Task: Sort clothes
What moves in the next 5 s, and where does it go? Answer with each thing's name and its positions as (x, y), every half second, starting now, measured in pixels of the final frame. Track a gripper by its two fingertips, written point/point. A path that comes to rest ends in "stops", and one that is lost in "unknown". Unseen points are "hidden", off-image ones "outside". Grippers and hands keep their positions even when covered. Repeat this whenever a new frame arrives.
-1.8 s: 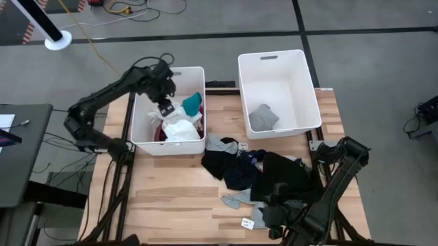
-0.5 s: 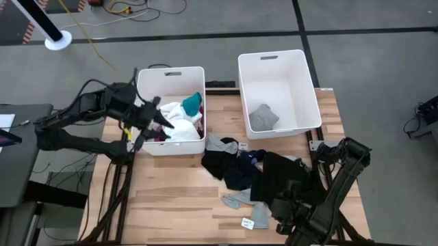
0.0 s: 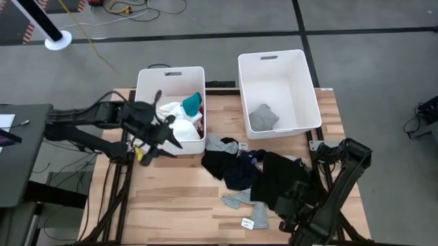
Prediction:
black underwear: (284, 181) (284, 181) (284, 181) (284, 181) (283, 181) (278, 183) (270, 187) (263, 191) (256, 195) (250, 191) (249, 189)
robot's left gripper: (182, 149)/(178, 158) (194, 172)/(188, 180) (198, 181)/(192, 189) (198, 182)/(192, 190) (198, 182)/(192, 190) (208, 179)/(202, 187) (223, 179)/(214, 190) (235, 178)/(227, 191) (249, 171)/(242, 185) (255, 177)/(247, 190) (253, 180)/(250, 184)
robot's right gripper: (279, 201)/(283, 190) (285, 196)/(289, 187) (286, 191)/(288, 186) (287, 188)/(287, 188) (286, 188)/(286, 188) (271, 191)/(271, 191) (265, 191)/(265, 191) (258, 188)/(258, 188) (256, 187)/(256, 187) (249, 178)/(249, 178) (247, 175)/(247, 175)

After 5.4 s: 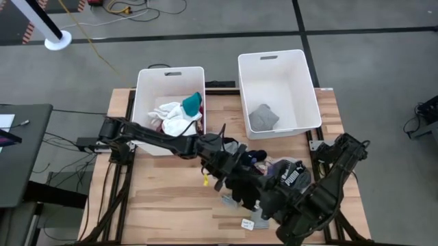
black underwear: (247, 187) (244, 181) (242, 173) (240, 165) (236, 160) (231, 156) (223, 151) (212, 147) (202, 146) (193, 148) (191, 146)
robot's left gripper: (251, 181)/(251, 181) (252, 174)/(252, 174) (247, 165)/(247, 165) (241, 153)/(241, 153) (236, 158)/(236, 158) (235, 152)/(235, 152) (228, 143)/(228, 143) (215, 136)/(215, 136) (203, 141)/(203, 141) (193, 151)/(193, 151) (190, 152)/(190, 152)
robot's right gripper: (250, 177)/(251, 174) (260, 192)/(263, 178) (258, 192)/(263, 177) (252, 184)/(260, 170) (244, 167)/(255, 154) (238, 161)/(248, 148) (229, 152)/(240, 141) (208, 162)/(216, 148) (198, 158)/(207, 143) (184, 150)/(191, 133) (186, 144)/(188, 138)

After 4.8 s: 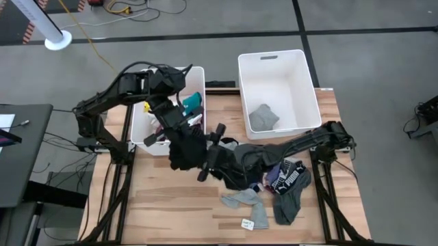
black underwear: (188, 148) (194, 143) (200, 133) (223, 122) (243, 108) (258, 101) (266, 103) (267, 107) (268, 111) stops
robot's left gripper: (191, 152)/(191, 152) (195, 147)/(192, 149) (195, 130)/(188, 140) (190, 127)/(184, 138) (188, 137)/(180, 147) (189, 148)/(180, 157) (194, 161)/(184, 169) (194, 177)/(184, 183) (193, 184)/(183, 190) (195, 194)/(186, 199) (208, 190)/(200, 197)
robot's right gripper: (184, 147)/(190, 132) (189, 138)/(190, 138) (205, 121)/(205, 121) (229, 104)/(229, 104) (252, 83)/(252, 83) (269, 80)/(269, 80) (273, 81)/(273, 81) (272, 88)/(272, 88) (274, 95)/(274, 95) (277, 103)/(278, 103) (280, 106)/(281, 105)

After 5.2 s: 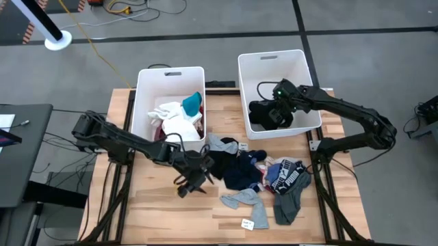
light gray ankle sock: (220, 144) (220, 144) (220, 144) (220, 144) (220, 144) (219, 147) (216, 156) (212, 163) (210, 167) stops
robot's left gripper: (213, 185)/(206, 193) (220, 176)/(215, 184) (220, 169)/(216, 178) (219, 172)/(216, 179) (216, 175)/(216, 176) (212, 174)/(212, 174) (215, 172)/(215, 172) (216, 165)/(216, 165) (219, 160)/(219, 160) (220, 153)/(220, 153) (221, 150)/(221, 150)
robot's right gripper: (280, 106)/(281, 105) (278, 107)/(281, 104) (274, 110)/(282, 103) (271, 104)/(280, 96) (272, 103)/(280, 95) (266, 118)/(273, 108) (259, 141)/(262, 128) (248, 160)/(249, 146) (238, 164)/(239, 151) (230, 167)/(232, 154) (222, 162)/(226, 150)

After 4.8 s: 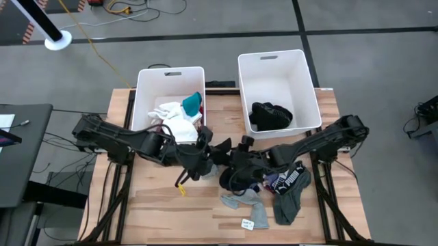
black socks with white tag: (218, 154) (220, 154) (219, 158) (217, 164) (218, 170) (221, 172) (225, 172) (228, 162) (243, 129) (262, 100) (270, 88)
robot's left gripper: (220, 151)/(220, 151) (222, 152)/(222, 152) (221, 161)/(221, 161) (213, 161)/(212, 162) (207, 158)/(207, 158) (204, 156)/(202, 161) (203, 156)/(200, 164) (201, 160)/(197, 168) (201, 173)/(197, 180) (207, 182)/(203, 189) (213, 183)/(209, 190)
robot's right gripper: (226, 161)/(230, 149) (219, 163)/(222, 150) (218, 156)/(219, 153) (218, 160)/(218, 160) (221, 175)/(221, 175) (228, 178)/(228, 178) (230, 171)/(230, 171) (233, 163)/(233, 163) (252, 127)/(252, 127) (272, 95)/(272, 95) (276, 85)/(276, 85)

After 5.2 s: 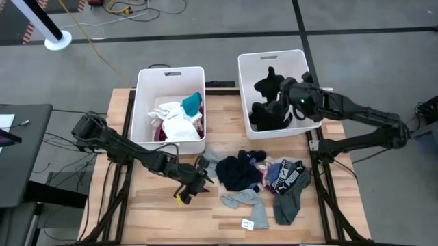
black socks with white tag: (271, 86) (271, 84) (268, 87) (272, 92) (270, 96) stops
robot's right gripper: (277, 83)/(277, 83) (277, 80)/(277, 80) (271, 83)/(271, 83) (276, 85)/(277, 84) (274, 89)/(276, 88) (271, 90)/(278, 84) (274, 98)/(279, 92) (273, 144)/(275, 135) (281, 169)/(282, 160) (283, 183)/(284, 174) (283, 190)/(284, 180)

